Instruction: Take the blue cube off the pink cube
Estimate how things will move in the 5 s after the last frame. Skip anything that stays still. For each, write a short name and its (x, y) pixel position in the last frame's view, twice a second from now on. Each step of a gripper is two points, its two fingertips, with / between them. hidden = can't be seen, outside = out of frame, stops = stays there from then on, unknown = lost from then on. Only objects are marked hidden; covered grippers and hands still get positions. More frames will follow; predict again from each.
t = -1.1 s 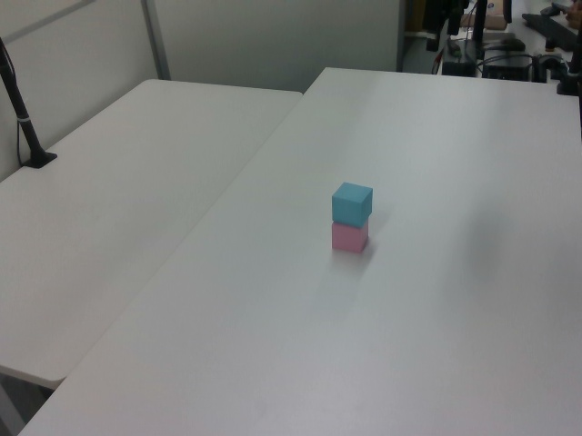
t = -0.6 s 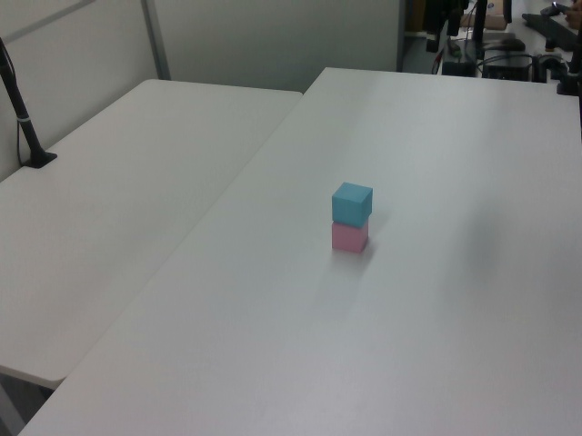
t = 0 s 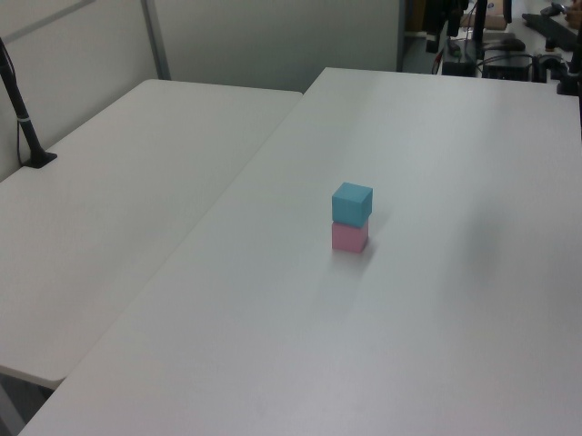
blue cube: (352, 205) (352, 205) (352, 205) (352, 205) (352, 205) (352, 205) (363, 184) (382, 145) (426, 132) (427, 152) (423, 160)
gripper: (450, 36)/(431, 52) (450, 37)/(432, 53) (433, 63)/(425, 81) (388, 131)/(370, 151) (371, 180)/(350, 202) (372, 186)/(351, 209) (361, 197)/(348, 210) (391, 137)/(381, 150) (434, 122)/(426, 135) (435, 144)/(428, 157) (430, 150)/(423, 166)

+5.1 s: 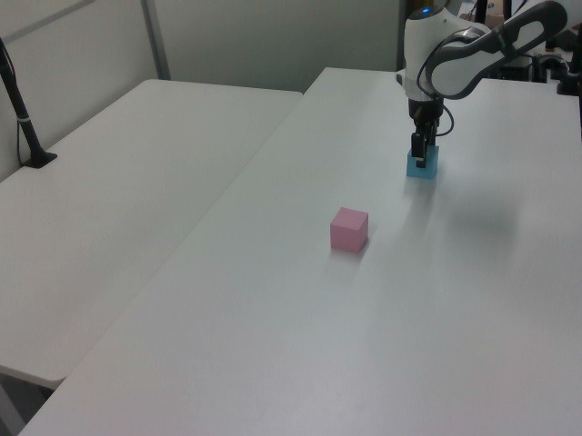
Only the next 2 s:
gripper: (431, 149)/(422, 167) (431, 125)/(420, 145) (464, 53)/(450, 65) (467, 39)/(453, 52) (462, 34)/(451, 48)

